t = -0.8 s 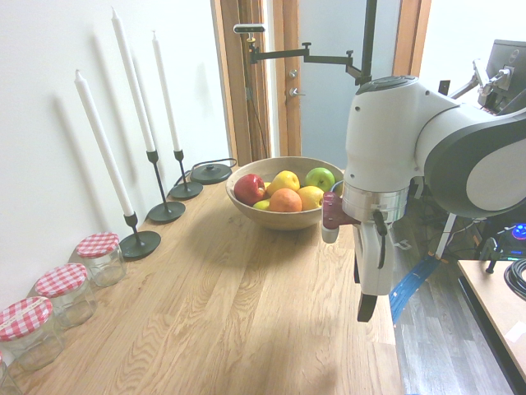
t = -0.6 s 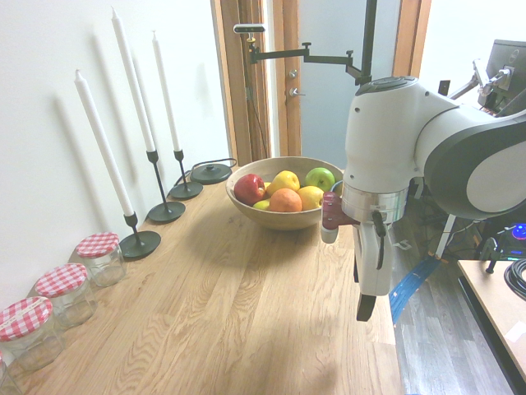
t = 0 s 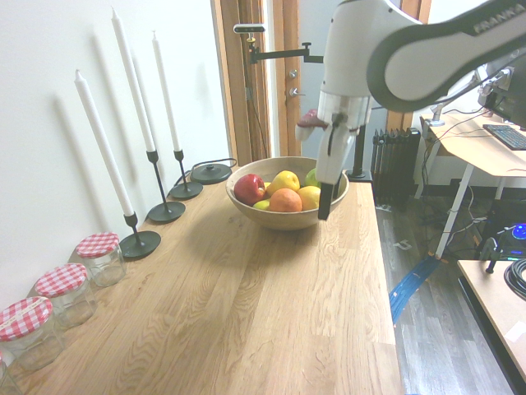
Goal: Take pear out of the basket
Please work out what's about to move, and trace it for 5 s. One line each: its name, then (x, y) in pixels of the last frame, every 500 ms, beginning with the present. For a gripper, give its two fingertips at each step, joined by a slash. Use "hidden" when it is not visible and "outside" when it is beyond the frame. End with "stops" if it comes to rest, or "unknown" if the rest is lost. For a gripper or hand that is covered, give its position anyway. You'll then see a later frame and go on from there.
yellow pear: (284, 184) (284, 184) (284, 184) (285, 182) (285, 181) (285, 180) (275, 174) (265, 171) stops
gripper: (331, 200)/(323, 220) (317, 165)/(305, 176) (304, 164)/(291, 173) (296, 171)/(282, 180) (295, 171)/(284, 178) (295, 171)/(286, 177) (295, 161)/(285, 166) (294, 155)/(285, 161) (296, 157)/(287, 162) (291, 155)/(279, 163) (278, 156)/(264, 165)

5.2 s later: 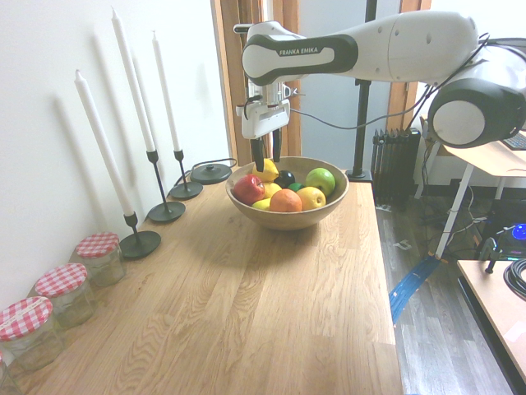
yellow pear: (265, 171) (265, 171) (264, 168) (254, 151) (245, 134) (240, 145) (237, 174) (240, 207) (254, 240) (249, 261) (244, 266)
gripper: (275, 157)/(261, 166) (274, 163)/(260, 171) (274, 163)/(260, 171) (272, 163)/(262, 169) (260, 127)/(250, 132) (222, 121)/(211, 128) (224, 139)/(214, 150) (244, 194)/(235, 209) (256, 223)/(249, 241) (248, 245)/(240, 264) (244, 247)/(236, 267)

